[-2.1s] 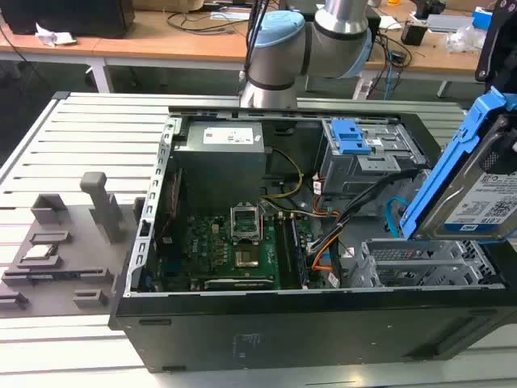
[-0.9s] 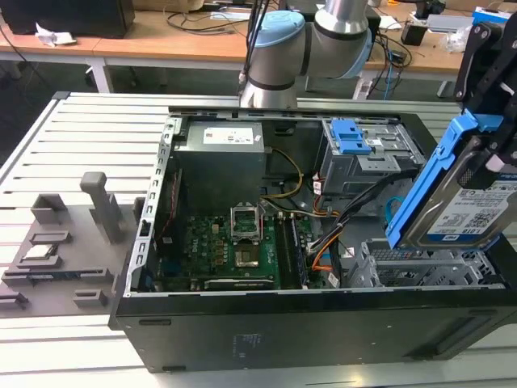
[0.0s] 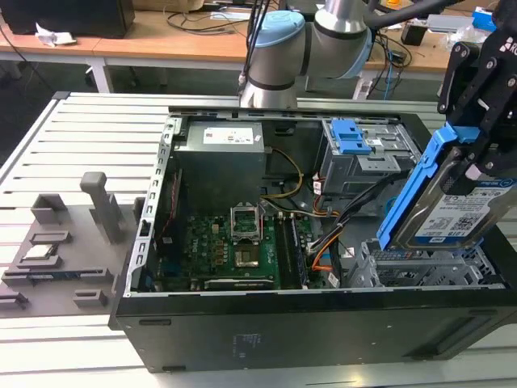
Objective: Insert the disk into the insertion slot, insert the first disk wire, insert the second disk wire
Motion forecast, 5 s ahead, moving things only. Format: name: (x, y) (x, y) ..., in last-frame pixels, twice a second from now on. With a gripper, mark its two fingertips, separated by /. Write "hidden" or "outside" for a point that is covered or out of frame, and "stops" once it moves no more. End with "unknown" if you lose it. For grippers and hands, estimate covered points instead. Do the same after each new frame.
hard disk in blue caddy: (460, 194) (453, 200) (446, 207) (439, 213) (432, 220) (428, 225) (419, 237) (393, 276) stops
black two-finger gripper: (455, 191)/(451, 182) (448, 198)/(444, 189) (441, 205)/(437, 196) (434, 212)/(430, 203) (427, 219)/(423, 210) (423, 225)/(420, 216) (421, 230)/(416, 217) (420, 232)/(410, 204) (417, 226)/(410, 212) (413, 220)/(411, 216) (413, 220)/(411, 216)

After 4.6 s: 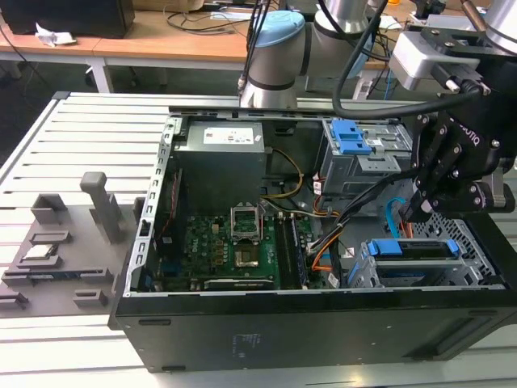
black two-finger gripper: (413, 220)/(411, 216) (413, 220)/(411, 216) (419, 221)/(417, 217) (431, 220)/(428, 215) (435, 211)/(432, 207) (430, 211)/(427, 206) (426, 212)/(422, 205) (425, 214)/(420, 203) (426, 218)/(421, 207) (427, 222)/(422, 213) (428, 227)/(424, 219)

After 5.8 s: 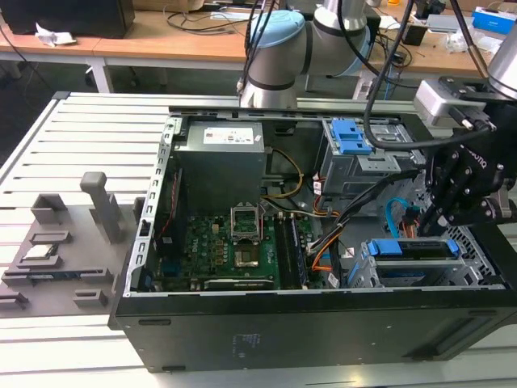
black two-finger gripper: (430, 234)/(427, 228) (431, 237)/(427, 232) (432, 240)/(428, 235) (433, 244)/(429, 239) (433, 245)/(430, 240) (434, 246)/(431, 241) (442, 230)/(439, 225) (449, 214)/(447, 209) (450, 206)/(448, 201) (442, 209)/(439, 203) (433, 211)/(429, 205)

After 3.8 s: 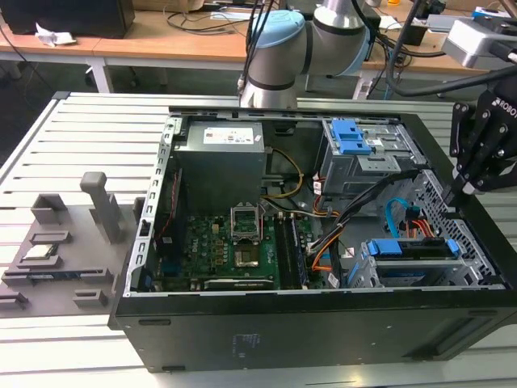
black two-finger gripper: (454, 205)/(452, 200) (445, 207)/(442, 202) (436, 210)/(433, 204) (427, 213)/(424, 207) (419, 216)/(415, 209) (413, 218)/(408, 208) (411, 218)/(406, 209) (410, 218)/(407, 213) (412, 225)/(409, 220) (414, 234)/(412, 229) (416, 241)/(414, 236)

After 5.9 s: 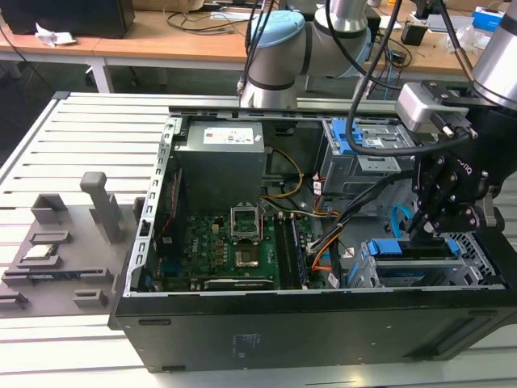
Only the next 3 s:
black two-finger gripper: (418, 242)/(415, 237) (417, 244)/(414, 238) (418, 242)/(415, 237) (421, 236)/(417, 230) (423, 229)/(420, 223) (426, 222)/(423, 216) (429, 216)/(426, 209)

